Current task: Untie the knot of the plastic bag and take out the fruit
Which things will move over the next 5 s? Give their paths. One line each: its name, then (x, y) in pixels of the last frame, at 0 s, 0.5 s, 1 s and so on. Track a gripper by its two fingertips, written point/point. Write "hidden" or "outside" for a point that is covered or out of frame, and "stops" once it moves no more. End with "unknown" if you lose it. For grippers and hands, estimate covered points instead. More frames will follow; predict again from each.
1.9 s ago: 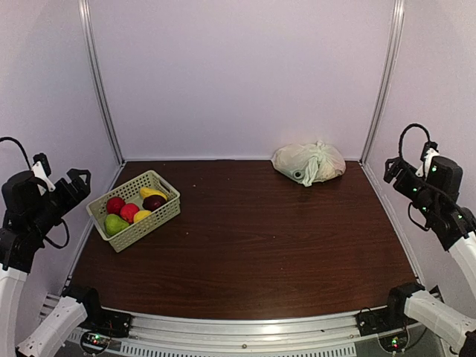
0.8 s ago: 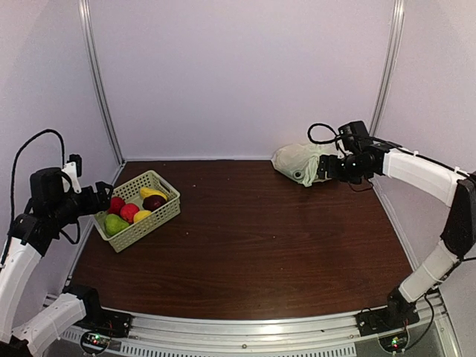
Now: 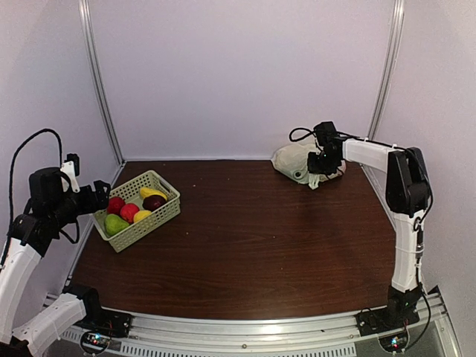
light green plastic bag: (309, 164) (308, 166) (305, 182) (294, 214) (279, 247) (272, 261) (273, 261) (273, 261) (260, 257) (247, 252) (244, 251)
robot's left gripper: (84, 192)/(110, 187) (84, 192)/(110, 187) (88, 197)/(111, 192) (117, 202)/(138, 199) (162, 222)/(185, 225) (189, 224)/(214, 230) (226, 233)/(252, 242) (233, 237)/(259, 244) (225, 235)/(249, 239) (215, 237)/(238, 241) (217, 235)/(244, 241)
robot's right gripper: (312, 169)/(319, 170) (312, 171)/(312, 171) (310, 186)/(310, 186) (288, 229)/(288, 229) (260, 275)/(260, 275) (273, 241)/(293, 228) (313, 252)/(337, 249) (303, 261)/(317, 260) (285, 252)/(294, 250) (275, 234)/(288, 231) (290, 235)/(303, 233)

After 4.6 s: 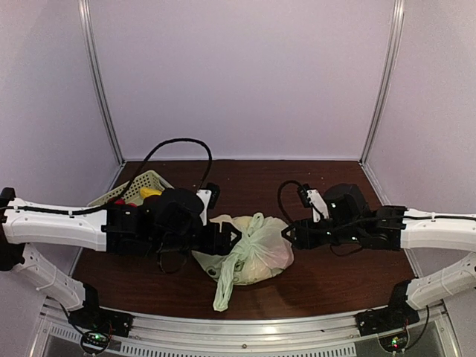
light green plastic bag: (244, 251) (244, 251) (244, 251) (244, 251) (243, 252) (243, 252) (241, 251) (241, 257) (242, 262) stops
robot's left gripper: (217, 232)/(240, 236) (219, 236)/(246, 242) (227, 240)/(244, 244) (235, 243)/(237, 243) (233, 243)/(233, 243) (233, 243)/(233, 243) (229, 239)/(229, 239) (220, 243)/(220, 243) (222, 249)/(222, 249) stops
robot's right gripper: (282, 233)/(296, 230) (290, 235)/(303, 233) (289, 239)/(302, 237) (279, 251)/(292, 245) (250, 259)/(263, 251) (244, 257)/(250, 254) (249, 249)/(249, 249) (267, 256)/(267, 256) (265, 260)/(274, 256) (255, 255)/(274, 244) (255, 259)/(266, 253)

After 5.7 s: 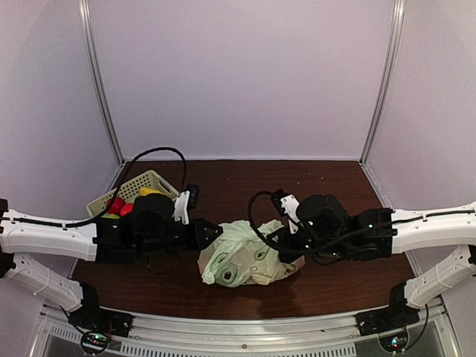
light green plastic bag: (250, 254) (253, 264) stops
robot's left gripper: (221, 230)/(221, 230) (216, 249)/(216, 249) (220, 221)/(244, 225) (222, 238)/(250, 248) (231, 244)/(241, 247) (236, 246)/(236, 246) (234, 238)/(234, 238) (222, 249)/(222, 249) (225, 246)/(225, 246) stops
robot's right gripper: (269, 239)/(269, 239) (274, 259)/(274, 259) (269, 259)/(277, 255) (269, 253)/(284, 247) (261, 254)/(279, 247) (263, 256)/(271, 252) (273, 244)/(273, 244) (282, 258)/(282, 258) (273, 240)/(285, 235) (265, 249)/(274, 241) (258, 253)/(263, 246)

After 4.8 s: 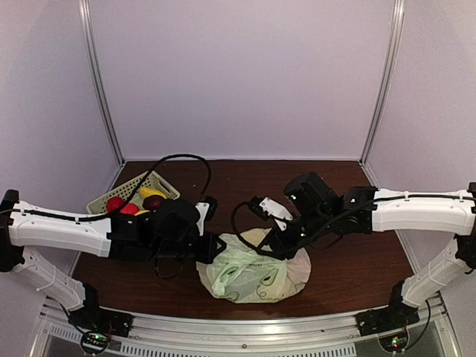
light green plastic bag: (254, 266) (254, 266) (253, 266) (252, 265) (251, 265) (252, 266) (253, 267) (253, 267) (253, 267) (252, 265) (255, 251)
robot's left gripper: (225, 245)/(225, 245) (225, 245)/(225, 245) (225, 245)/(225, 245) (222, 244)/(222, 244) (216, 240)/(216, 240) (222, 244)/(222, 244) (224, 246)/(224, 246) (225, 247)/(225, 247) (225, 247)/(225, 247) (221, 247)/(221, 247) (210, 233)/(210, 233)
robot's right gripper: (257, 251)/(264, 243) (259, 252)/(264, 246) (257, 253)/(262, 247) (262, 249)/(262, 249) (278, 257)/(279, 256) (266, 230)/(277, 221) (263, 253)/(273, 241) (261, 259)/(271, 245) (258, 264)/(266, 253) (263, 253)/(263, 253) (292, 220)/(292, 220)

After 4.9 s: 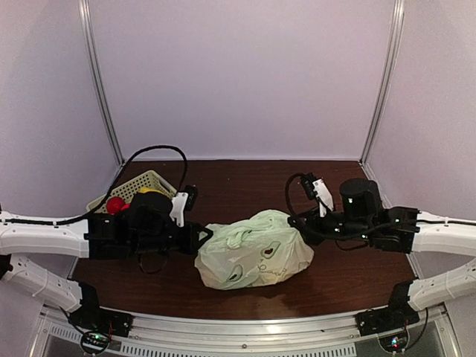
light green plastic bag: (254, 251) (256, 256) (255, 255) (255, 255) (255, 255) (259, 252) (266, 249) stops
robot's left gripper: (211, 234)/(211, 234) (203, 239)/(212, 241) (220, 198)/(243, 209) (243, 212)/(259, 221) (249, 213)/(257, 217) (251, 212)/(251, 212) (219, 190)/(219, 190) (221, 193)/(221, 193) (229, 200)/(229, 200) stops
robot's right gripper: (289, 220)/(289, 220) (297, 234)/(297, 234) (296, 230)/(296, 230) (296, 231)/(296, 231) (296, 231)/(296, 231) (303, 225)/(303, 225) (324, 216)/(331, 218) (304, 196)/(324, 188) (274, 212)/(292, 194) (263, 220)/(278, 203) (266, 210)/(279, 196)

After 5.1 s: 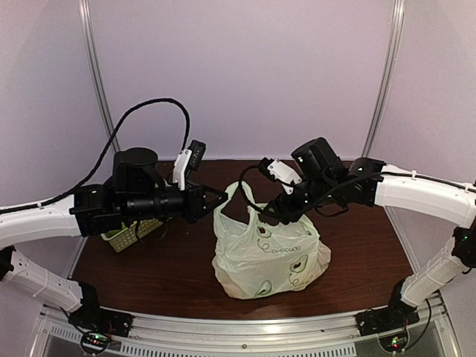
light green plastic bag: (269, 250) (266, 242) (256, 212) (252, 217) (254, 222) (255, 224) (255, 224) (259, 214) (265, 200) (288, 190) (287, 230)
robot's left gripper: (227, 196)/(227, 196) (224, 194)/(224, 194) (202, 134)/(202, 134) (201, 172)/(202, 173) (199, 178)/(214, 182) (221, 192)/(240, 194) (221, 171)/(241, 171) (230, 173)/(248, 173) (247, 156)/(247, 156) (233, 116)/(233, 116) (240, 188)/(240, 188)
robot's right gripper: (265, 211)/(279, 196) (274, 203)/(277, 200) (303, 119)/(303, 119) (304, 179)/(304, 179) (298, 185)/(298, 185) (300, 185)/(300, 185) (300, 188)/(300, 188) (301, 187)/(301, 187) (307, 163)/(307, 163) (332, 120)/(332, 120) (344, 189)/(347, 190)

